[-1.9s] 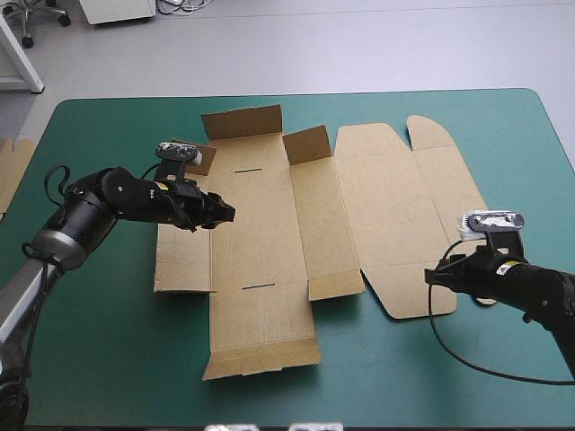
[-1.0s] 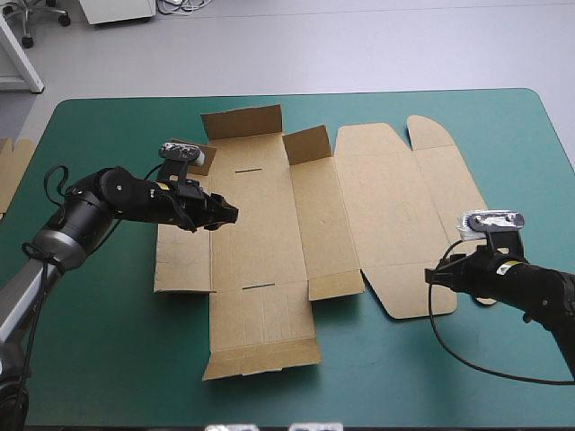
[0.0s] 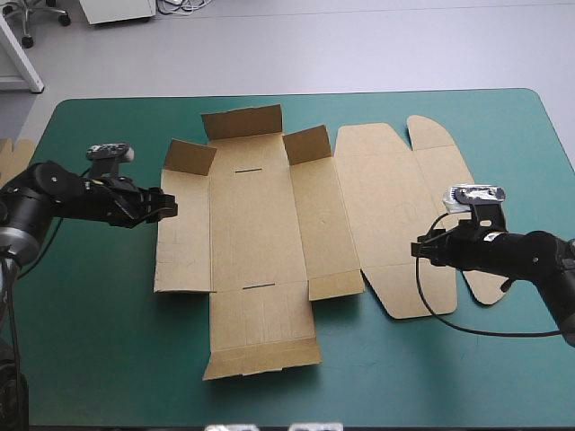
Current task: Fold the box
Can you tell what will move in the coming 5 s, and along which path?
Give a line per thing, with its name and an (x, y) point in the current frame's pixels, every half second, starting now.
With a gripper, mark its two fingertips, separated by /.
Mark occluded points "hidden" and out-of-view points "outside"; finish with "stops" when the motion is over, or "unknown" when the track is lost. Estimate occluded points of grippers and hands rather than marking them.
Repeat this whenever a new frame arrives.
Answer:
brown cardboard box: (318, 233) (318, 233) (318, 233) (318, 233) (318, 233) (326, 231) (318, 240) (305, 256) (292, 264) (281, 274) (281, 278)
left gripper: (176, 207)/(171, 215) (168, 239)/(158, 249) (168, 255)/(156, 271) (188, 256)/(177, 274) (192, 254)/(186, 263) (197, 246)/(195, 251) (185, 216)/(182, 220) (197, 192)/(193, 194) (202, 184)/(197, 185) (211, 182)/(206, 182) (240, 184)/(235, 184)
right gripper: (418, 242)/(418, 249) (417, 245)/(417, 252) (416, 247)/(416, 254) (415, 248)/(415, 254) (415, 248)/(415, 254) (415, 247)/(415, 254) (422, 232)/(422, 239) (425, 234)/(425, 241) stops

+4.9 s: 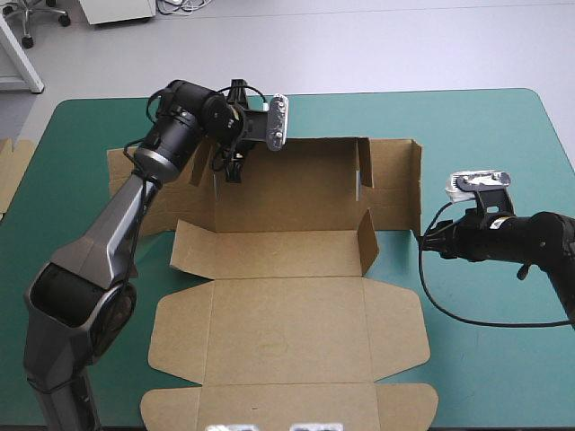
brown cardboard box: (279, 277) (292, 283) (297, 287) (303, 291) (308, 295) (309, 295) (308, 294) (306, 292) (303, 289) (308, 283) (316, 278)
left gripper: (235, 181)/(231, 181) (259, 195)/(255, 195) (264, 194)/(261, 196) (269, 194)/(267, 197) (274, 193)/(272, 197) (276, 184)/(275, 189) (280, 179)/(278, 185) (281, 178)/(279, 183) (274, 174)/(273, 180) (277, 170)/(276, 175) (280, 169)/(279, 174)
right gripper: (424, 234)/(424, 242) (437, 234)/(437, 241) (435, 193)/(436, 200) (434, 151)/(435, 159) (433, 111)/(435, 120) (433, 130)/(435, 138) (426, 157)/(428, 163) (417, 197)/(418, 203) (409, 224)/(410, 230) (398, 232)/(399, 237) (402, 218)/(402, 223)

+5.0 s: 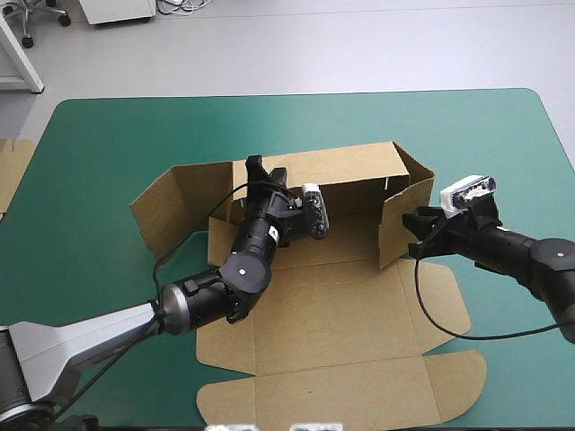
left gripper: (280, 169)/(279, 174) (281, 169)/(280, 174) (282, 169)/(281, 174) (290, 173)/(288, 178) stops
right gripper: (402, 217)/(403, 223) (381, 225)/(382, 231) (362, 234)/(363, 239) (401, 231)/(402, 237) (453, 173)/(453, 180) (467, 145)/(468, 151) (446, 169)/(447, 175) (427, 205)/(428, 210) (419, 224)/(420, 230) (408, 221)/(409, 226) (397, 212)/(398, 217)

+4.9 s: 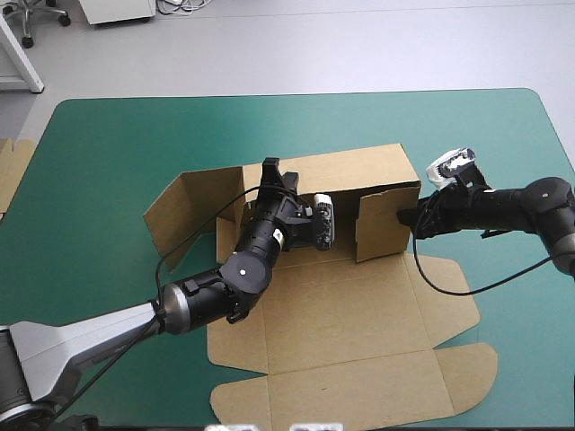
brown cardboard box: (319, 280) (325, 276) (330, 274) (333, 274) (332, 275) (331, 276) (333, 277) (332, 276) (331, 281) (338, 284) (350, 280)
left gripper: (292, 173)/(290, 179) (291, 173)/(290, 179) (292, 174)/(291, 179) (295, 175)/(293, 180) (296, 174)/(294, 180) (301, 170)/(297, 190) (333, 180)/(337, 207) (242, 122)/(261, 139) (127, 118)/(145, 131) (67, 167)/(74, 179) (71, 186)/(78, 196)
right gripper: (397, 214)/(398, 219) (394, 196)/(395, 201) (390, 185)/(391, 190) (388, 181)/(389, 186) (392, 177)/(394, 181) (393, 175)/(396, 179) (392, 175)/(396, 179) (394, 175)/(398, 179) (399, 178)/(403, 181) (408, 176)/(413, 178) (421, 166)/(427, 168)

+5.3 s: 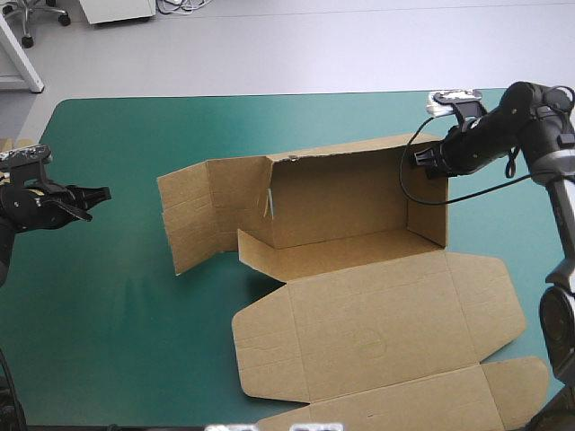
brown cardboard box: (355, 281) (355, 286) (352, 284) (347, 276) (345, 272) (345, 273) (345, 273) (347, 273) (347, 242) (342, 188) (337, 180)
left gripper: (73, 188)/(80, 198) (73, 188)/(80, 198) (73, 188)/(80, 198) (73, 188)/(80, 198) (73, 188)/(80, 198) (73, 188)/(80, 198) (73, 188)/(80, 198) (73, 188)/(80, 198) (81, 189)/(86, 199) (96, 192)/(97, 201) (141, 186)/(139, 192)
right gripper: (426, 171)/(431, 173) (410, 175)/(416, 178) (391, 170)/(396, 174) (397, 162)/(400, 167) (402, 183)/(403, 188) (389, 189)/(390, 194) (381, 183)/(385, 188) (389, 186)/(394, 189) (407, 155)/(413, 157) (429, 99)/(435, 102) (435, 86)/(442, 88)

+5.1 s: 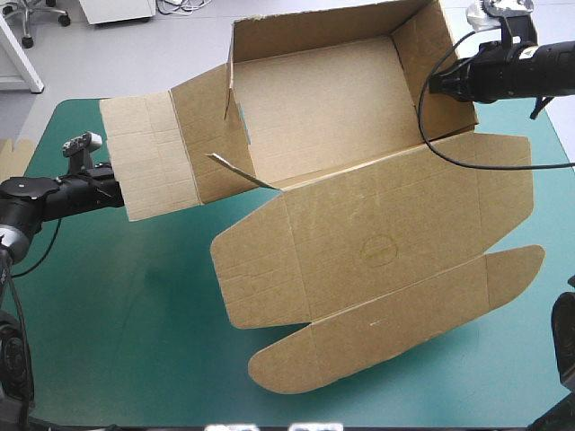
brown cardboard box: (335, 181) (339, 183) (351, 186) (358, 183) (377, 189) (391, 197) (373, 186) (358, 183) (330, 177) (341, 179) (352, 181)
left gripper: (154, 184)/(152, 189) (180, 173)/(179, 179) (215, 158)/(215, 163) (253, 134)/(253, 140) (252, 111)/(253, 117) (256, 96)/(257, 104) (255, 85)/(255, 94) (125, 100)/(121, 107) (140, 155)/(138, 163) (183, 143)/(181, 150) (225, 131)/(225, 137)
right gripper: (436, 85)/(442, 88) (436, 89)/(442, 92) (434, 97)/(440, 99) (434, 98)/(440, 101) (439, 100)/(446, 103) (446, 103)/(452, 106) (444, 101)/(450, 104) (438, 97)/(444, 100) (433, 87)/(440, 90) (436, 91)/(443, 93) (439, 94)/(446, 97)

